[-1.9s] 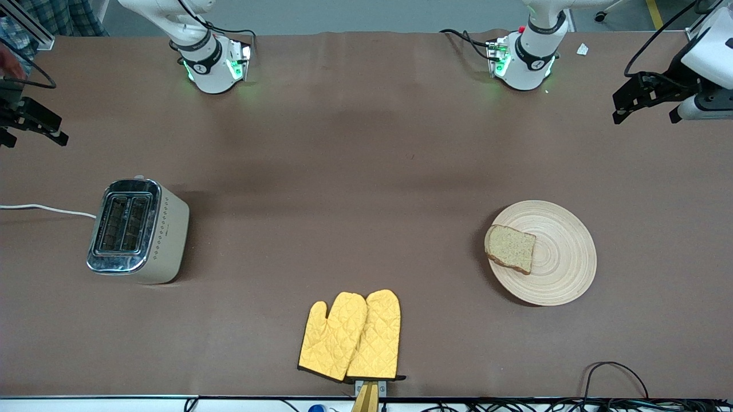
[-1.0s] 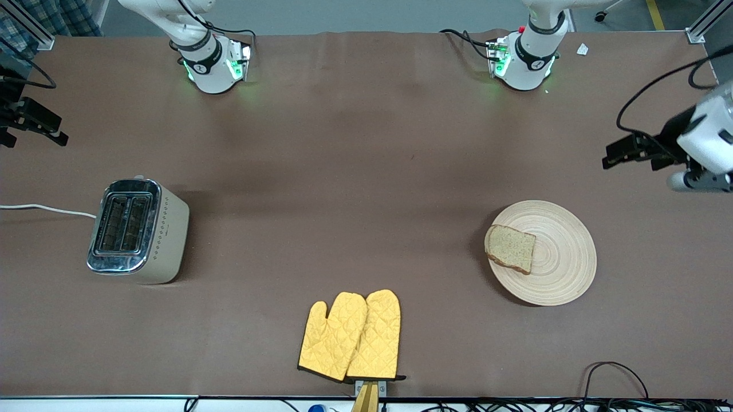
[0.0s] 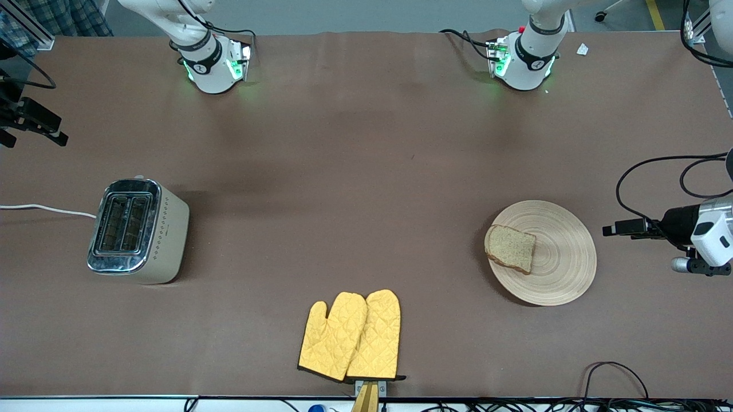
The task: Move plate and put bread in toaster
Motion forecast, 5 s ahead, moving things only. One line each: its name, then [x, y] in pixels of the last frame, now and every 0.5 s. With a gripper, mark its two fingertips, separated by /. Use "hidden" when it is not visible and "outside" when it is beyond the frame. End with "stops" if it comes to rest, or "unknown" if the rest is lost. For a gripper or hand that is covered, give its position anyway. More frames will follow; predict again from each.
round wooden plate: [542, 252] [542, 252] [542, 252] [542, 252] [541, 253] [507, 251] [448, 236] [394, 231] [365, 229] [357, 224] [357, 227]
slice of bread: [511, 248] [511, 248] [511, 248] [512, 248] [512, 249] [479, 245] [420, 227] [368, 222] [339, 222] stops
robot's left gripper: [605, 232]/[630, 236] [607, 242]/[622, 244] [596, 245]/[605, 246] [581, 246]/[586, 246] [581, 247]/[582, 247] [552, 250]/[552, 251] [496, 241]/[497, 241] [435, 232]/[436, 232] [405, 230]/[407, 231] [400, 224]/[401, 225] [397, 228]/[405, 232]
robot's right gripper: [16, 143]/[65, 142] [15, 143]/[64, 142] [15, 143]/[64, 142] [15, 143]/[64, 142] [15, 143]/[64, 142] [15, 143]/[64, 142] [14, 144]/[63, 143] [2, 147]/[53, 146] [6, 152]/[55, 153] [43, 178]/[87, 176] [95, 198]/[133, 195]

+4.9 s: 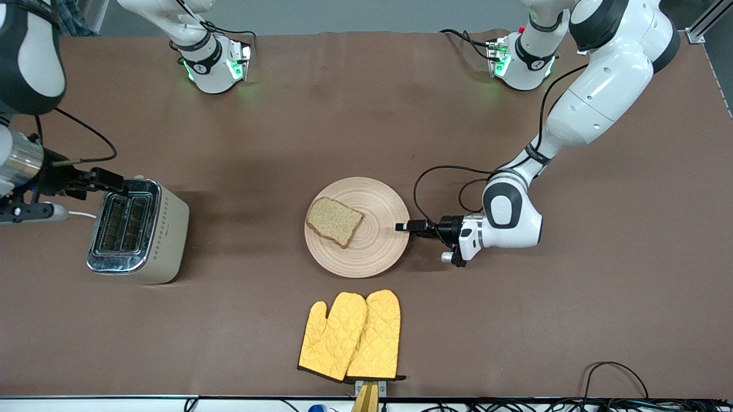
slice of bread: [334, 221] [334, 221] [334, 221] [334, 221] [334, 221] [334, 221] [334, 221] [334, 221] [333, 221] [330, 222] [291, 222]
robot's left gripper: [395, 227]/[403, 231] [431, 250]/[444, 252] [477, 268]/[497, 268] [530, 258]/[558, 256] [563, 218]/[605, 214] [608, 150]/[659, 144] [622, 132]/[676, 128] [629, 120]/[683, 115] [636, 118]/[688, 115] [628, 119]/[680, 117] [626, 122]/[677, 119]
robot's right gripper: [87, 195]/[126, 192] [150, 210]/[185, 212] [225, 219]/[255, 224] [275, 219]/[302, 224] [290, 213]/[314, 218] [299, 211]/[318, 215] [303, 211]/[317, 215] [303, 212]/[315, 215] [307, 213]/[311, 214] [308, 213]/[309, 213] [290, 208]/[292, 208]

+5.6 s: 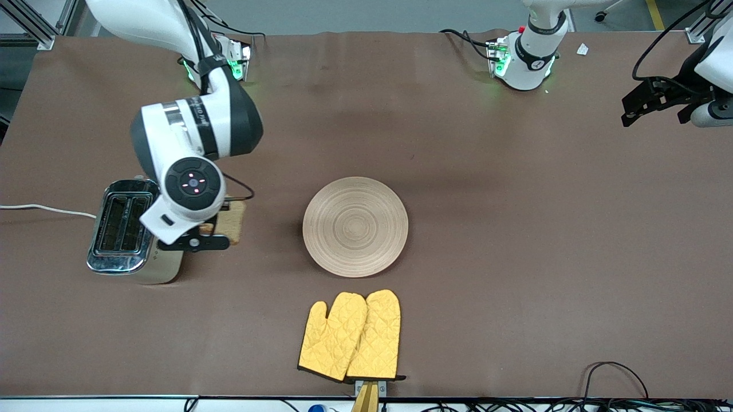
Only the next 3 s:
slice of bread: [219, 221] [147, 224] hidden hidden hidden [125, 228] [125, 228]
robot's left gripper: [626, 122]/[677, 120] [617, 121]/[667, 120] stops
robot's right gripper: [193, 207]/[194, 207] [103, 209]/[105, 209] [71, 216]/[73, 215] [84, 219]/[86, 219] [114, 221]/[116, 221] [92, 218]/[119, 222] [34, 177]/[76, 184]

